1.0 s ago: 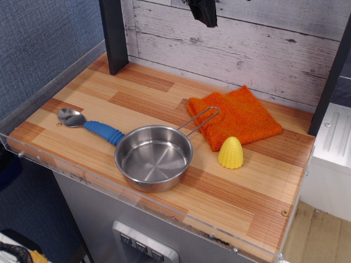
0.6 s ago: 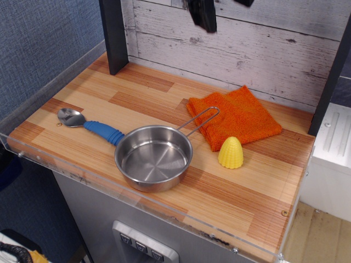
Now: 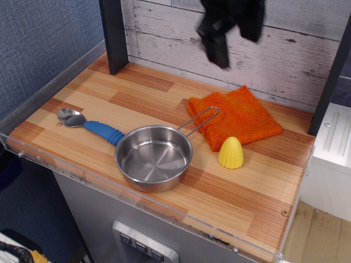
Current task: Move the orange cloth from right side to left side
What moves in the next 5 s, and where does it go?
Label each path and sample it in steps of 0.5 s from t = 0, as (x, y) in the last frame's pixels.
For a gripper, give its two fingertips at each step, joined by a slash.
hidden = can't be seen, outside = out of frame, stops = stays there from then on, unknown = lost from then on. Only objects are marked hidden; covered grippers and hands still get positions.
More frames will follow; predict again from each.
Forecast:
orange cloth: (234, 118) (234, 118) (234, 118) (234, 118) (234, 118) (219, 116) (196, 112) (169, 105) (141, 101) (117, 97) (115, 96)
steel pan with wire handle: (156, 157) (156, 157) (156, 157) (156, 157) (156, 157) (156, 157) (157, 158) (162, 157) (166, 155) (166, 153) (165, 151)
black robot gripper: (224, 67)/(253, 41) (243, 105)/(271, 81) (241, 131)/(269, 108) (241, 136)/(265, 114) (241, 138)/(264, 117) (225, 137)/(247, 116) (203, 133)/(225, 113) (176, 124)/(197, 104) (150, 117)/(168, 97) (127, 108)/(144, 87) (131, 102)/(146, 81)

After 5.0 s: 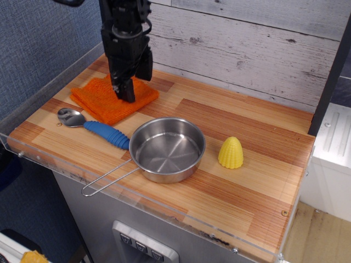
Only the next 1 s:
orange cloth: (115, 96) (121, 96) (127, 98)
black robot gripper: (131, 102)/(146, 81) (137, 66)/(154, 43) (144, 26)/(161, 0)

